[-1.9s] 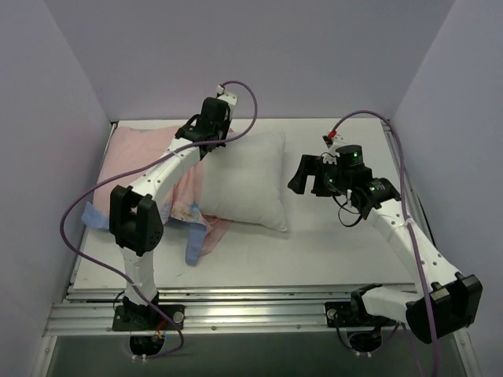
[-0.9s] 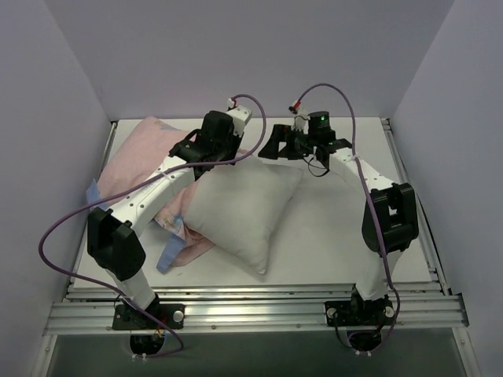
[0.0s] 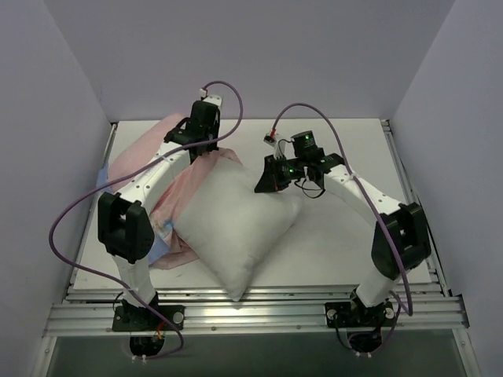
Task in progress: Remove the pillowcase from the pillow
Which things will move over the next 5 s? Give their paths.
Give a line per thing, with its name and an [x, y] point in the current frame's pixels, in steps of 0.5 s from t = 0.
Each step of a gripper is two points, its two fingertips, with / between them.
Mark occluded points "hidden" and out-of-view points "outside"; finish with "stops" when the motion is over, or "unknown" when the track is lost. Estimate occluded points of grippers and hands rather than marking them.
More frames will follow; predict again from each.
white pillow: [210, 204] [254, 211] [262, 212] [262, 212] [261, 211] [266, 206] [238, 201] [230, 200] [233, 200] [229, 204] [234, 209]
pink and blue pillowcase: [163, 186] [206, 192] [211, 192] [212, 187] [210, 185] [215, 182] [194, 170] [185, 168] [188, 171] [182, 178] [184, 185]
robot's left gripper: [208, 141]/[208, 141] [204, 132]/[204, 132] [213, 122]/[236, 123] [183, 159]/[207, 156] [196, 206]/[218, 206] [200, 201]/[200, 201] [159, 183]/[159, 183] [164, 179]/[185, 174] [181, 132]/[206, 137] [200, 127]/[220, 135] [213, 135]/[230, 144]
robot's right gripper: [256, 190]/[257, 189] [297, 189]/[298, 189] [292, 179]/[315, 174] [245, 207]/[270, 186] [254, 210]/[259, 206] [260, 200]/[262, 199] [327, 179]/[329, 179] [285, 191]/[305, 184] [253, 164]/[273, 160] [239, 177]/[240, 177] [246, 179]/[248, 178]

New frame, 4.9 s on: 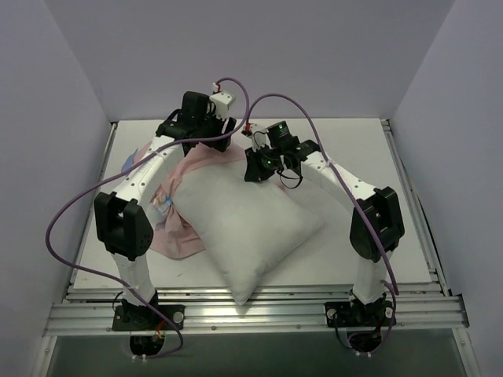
white pillow: [233, 209] [238, 211] [253, 217] [278, 215] [294, 211] [292, 217] [291, 221] [291, 222] [290, 221] [295, 214] [264, 208]
pink and blue pillowcase: [184, 185] [186, 187] [197, 190] [209, 190] [215, 189] [211, 198] [208, 203] [211, 203] [216, 200] [223, 194] [200, 184]
robot's left gripper: [212, 134]/[230, 143] [221, 146]/[229, 150] [222, 140]/[222, 140] [213, 134]/[213, 134] [213, 134]/[213, 134] [208, 147]/[223, 145] [177, 141]/[202, 138] [179, 195]/[202, 194] [200, 211]/[215, 211] [187, 195]/[187, 195] [146, 178]/[146, 178]
robot's right gripper: [246, 179]/[247, 178] [248, 179]/[250, 178] [255, 184]/[257, 182] [275, 181]/[277, 179] [293, 172]/[295, 171] [297, 188]/[311, 183] [253, 205]/[277, 183] [253, 213]/[254, 212] [255, 205]/[256, 203] [285, 186]/[286, 185] [328, 179]/[330, 178]

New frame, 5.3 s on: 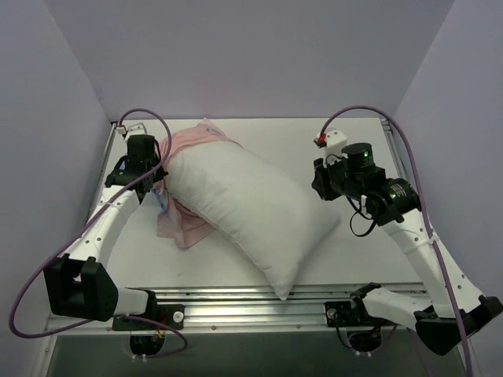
white pillow: [247, 205] [272, 212] [276, 208] [279, 195] [306, 175] [325, 177] [336, 166] [330, 166] [324, 174] [286, 186] [244, 204]
pink and blue pillowcase: [187, 179] [201, 182] [204, 182] [207, 183] [223, 196] [208, 191] [201, 170] [186, 161] [166, 162] [181, 181] [173, 185]
robot's left gripper: [157, 171]/[157, 171] [184, 182]/[184, 182] [184, 187]/[184, 187] [173, 189]/[173, 189] [164, 184]/[164, 184] [148, 190]/[148, 190] [162, 131]/[162, 131] [157, 104]/[157, 104] [167, 96]/[167, 96] [199, 135]/[210, 133] [149, 120]/[178, 112]
robot's right gripper: [311, 185]/[315, 183] [223, 224]/[243, 196] [231, 220]/[245, 195] [252, 199]/[253, 197] [304, 167]/[307, 166] [338, 169]/[341, 168] [333, 140]/[336, 139] [342, 100]/[345, 100] [332, 128]/[335, 128] [268, 147]/[283, 143] [263, 134]/[290, 128]

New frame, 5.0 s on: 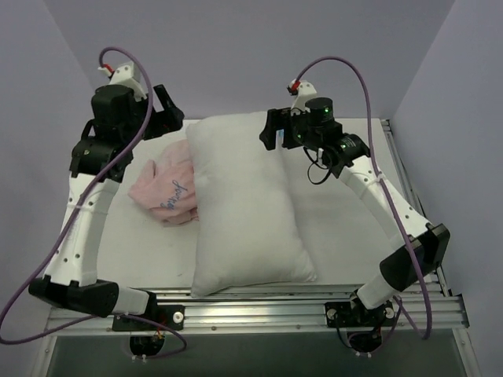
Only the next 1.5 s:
robot's left gripper: [155, 121]/[183, 113] [81, 123]/[118, 111] outside/[38, 124] [3, 148]/[47, 125]
robot's right gripper: [261, 135]/[286, 130] [355, 97]/[397, 103] [449, 107]/[501, 128] [447, 109]/[501, 128]

